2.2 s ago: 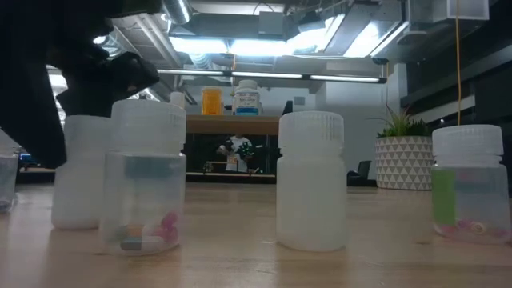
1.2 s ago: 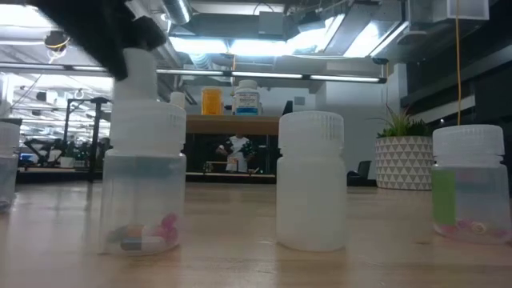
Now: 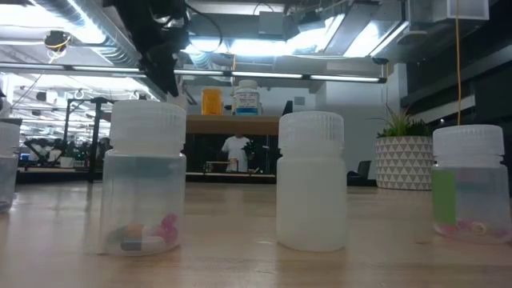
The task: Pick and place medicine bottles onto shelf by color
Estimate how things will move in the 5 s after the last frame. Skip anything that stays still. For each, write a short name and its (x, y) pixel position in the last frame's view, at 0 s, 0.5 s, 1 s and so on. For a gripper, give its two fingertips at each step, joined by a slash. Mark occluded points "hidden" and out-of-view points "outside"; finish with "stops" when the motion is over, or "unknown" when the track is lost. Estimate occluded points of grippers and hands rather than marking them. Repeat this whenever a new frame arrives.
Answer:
robot's left gripper: (174, 96)/(177, 96) (177, 96)/(181, 95) (179, 105)/(183, 104) (182, 98)/(187, 96) (179, 51)/(184, 39) outside (285, 40)/outside (327, 86)/(345, 58) (320, 118)/(336, 103) (312, 145)/(325, 138) (319, 150)/(337, 143)

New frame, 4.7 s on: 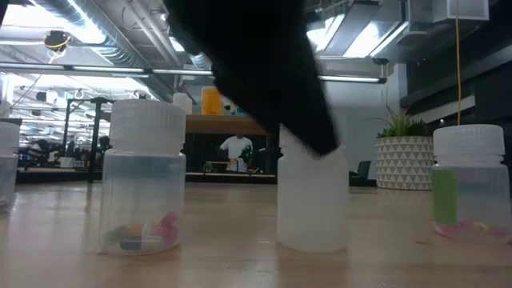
white plastic bottle: (313, 182) (313, 182) (274, 122) (234, 62) (202, 45) (180, 66) (167, 78) (177, 98) stops
robot's left gripper: (313, 155)/(329, 150) (332, 141)/(355, 132) (336, 139)/(350, 131) (256, 46)/(257, 33) (206, 29)/(208, 24) (189, 59)/(191, 56) (176, 70)/(177, 68) (185, 90)/(188, 88) stops

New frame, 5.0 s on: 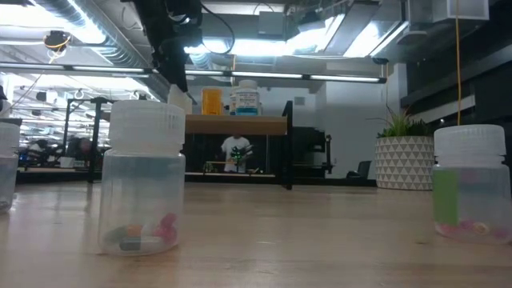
clear pill bottle with green label: (471, 184) (471, 184) (471, 184) (471, 184) (471, 184) (471, 184) (471, 184) (471, 184) (375, 180) (282, 177) (259, 176)
robot's left gripper: (183, 93)/(186, 92) (180, 94)/(184, 93) (188, 81)/(194, 79) (161, 73)/(165, 66) (120, 45)/(113, 28) (58, 38)/(33, 17) outside outside outside outside outside
robot's right gripper: outside outside outside outside outside outside outside outside (388, 199)/(389, 199) (283, 167)/(283, 167) (265, 91)/(265, 91)

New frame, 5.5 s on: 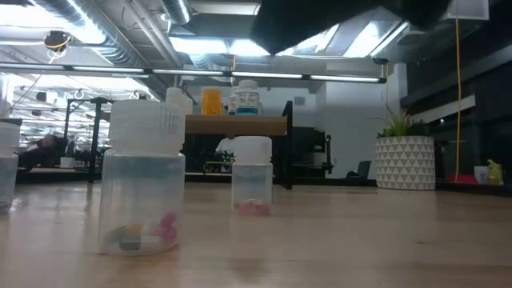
clear bottle with multicolored pills: (144, 178) (144, 178) (141, 177) (137, 176) (137, 176) (137, 176) (137, 176) (146, 173) (151, 172) stops
robot's right gripper: (261, 47)/(262, 48) (255, 206)/(256, 206) (238, 204)/(239, 204) (207, 160)/(208, 160) outside outside (62, 126)/(65, 128) (128, 170)/(129, 171) (146, 172)/(147, 172) (145, 160)/(146, 160) (248, 131)/(249, 131)

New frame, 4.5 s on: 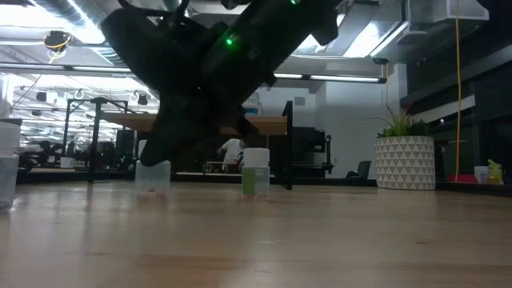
clear pill bottle with green label: (256, 174) (256, 174) (256, 174) (256, 174) (256, 174) (230, 173) (198, 172) hidden hidden hidden (174, 171)
robot's right gripper: (145, 160)/(146, 160) (248, 131)/(249, 131) (426, 126)/(426, 126) (351, 139)/(351, 139) (286, 169)/(286, 169) (222, 178)/(222, 178) (190, 161)/(190, 161) (218, 162)/(218, 162) (194, 182)/(194, 182) (173, 158)/(173, 158) (214, 139)/(214, 139)

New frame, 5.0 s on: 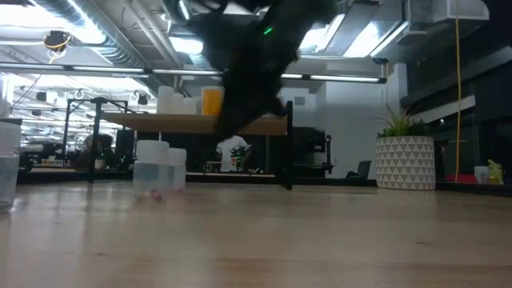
clear pill bottle with white cap: (2, 168) (2, 168) (2, 168) (2, 168) (2, 168) (2, 168) (1, 167) (1, 166) (44, 97) (101, 64) (155, 56)
robot's left gripper: outside outside outside (56, 3)/outside (27, 110)/outside (29, 127)/outside (25, 142)/outside (12, 145)/outside (19, 113)/outside (135, 41)/(131, 37) (156, 53)/(160, 55)
robot's right gripper: (214, 139)/(214, 139) (386, 78)/(386, 78) (484, 78)/(484, 78) (465, 80)/(464, 82) (456, 79)/(454, 81) stops

